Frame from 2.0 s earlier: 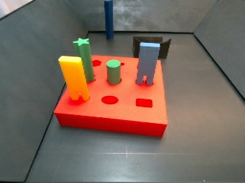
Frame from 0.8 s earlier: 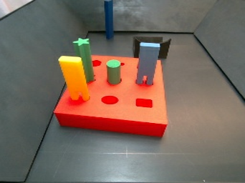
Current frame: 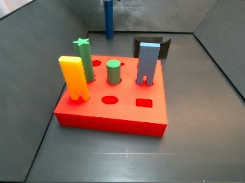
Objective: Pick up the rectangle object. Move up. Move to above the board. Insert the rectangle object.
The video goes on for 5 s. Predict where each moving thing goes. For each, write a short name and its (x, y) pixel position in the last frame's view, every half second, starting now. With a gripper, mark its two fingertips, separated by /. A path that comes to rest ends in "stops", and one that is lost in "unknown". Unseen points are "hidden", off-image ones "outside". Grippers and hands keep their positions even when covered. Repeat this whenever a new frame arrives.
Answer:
dark blue rectangular block: (109, 19) (109, 19) (109, 19) (108, 18) (109, 14) (109, 7) (111, 0) (113, 0) hidden (113, 0) (110, 0)
gripper: (119, 1)/(103, 5) (116, 8)/(101, 12) (112, 11)/(104, 14) (111, 10)/(105, 12) (111, 6)/(104, 8) outside outside outside outside outside outside

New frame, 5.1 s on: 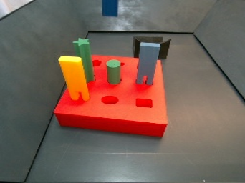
dark blue rectangular block: (109, 0) (110, 0) (119, 0) (139, 10) (157, 32) (159, 50) (150, 62) (148, 67) (155, 69) (156, 76) (153, 86)
yellow two-pronged peg: (75, 78) (75, 78) (75, 78) (75, 78) (75, 78) (75, 78) (75, 78) (75, 78) (78, 79) stops
gripper: outside outside outside outside (174, 16)/(150, 17) (166, 45)/(144, 44) (163, 52)/(141, 51) (160, 58)/(139, 57) (167, 61)/(146, 59) (169, 66)/(148, 64) (164, 79)/(145, 77)

